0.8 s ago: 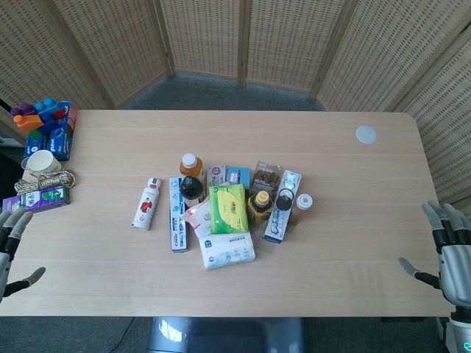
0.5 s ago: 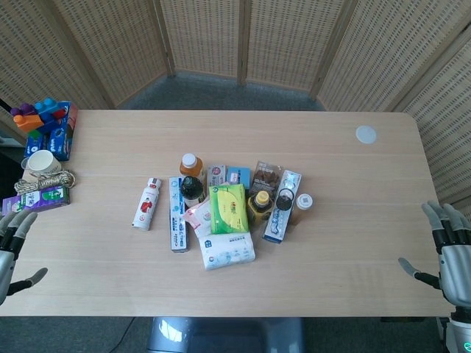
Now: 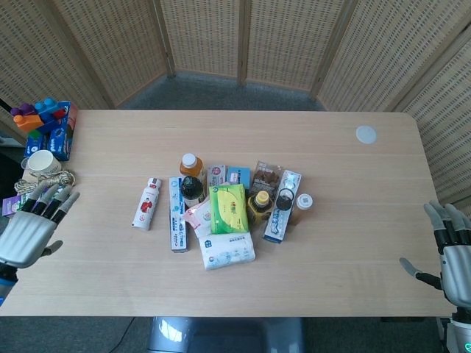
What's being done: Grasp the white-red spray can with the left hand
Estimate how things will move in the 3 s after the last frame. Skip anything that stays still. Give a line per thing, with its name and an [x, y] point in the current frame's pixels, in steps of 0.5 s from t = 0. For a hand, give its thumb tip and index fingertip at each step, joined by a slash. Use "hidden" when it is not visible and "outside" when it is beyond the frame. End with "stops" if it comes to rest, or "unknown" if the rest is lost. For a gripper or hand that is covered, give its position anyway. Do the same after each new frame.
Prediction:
white-red spray can: [146, 204] [146, 204] [146, 204] [146, 204] [146, 204] [141, 206] [134, 195]
left robot hand: [62, 242]/[79, 193] [98, 221]/[122, 198] [122, 224]/[144, 200] [146, 228]/[166, 201] [144, 224]/[167, 206] [141, 219]/[158, 213] [132, 207]/[149, 202]
right robot hand: [400, 259]/[425, 204] [402, 259]/[428, 204] [406, 258]/[433, 204] [409, 258]/[439, 204] [409, 258]/[439, 204] stops

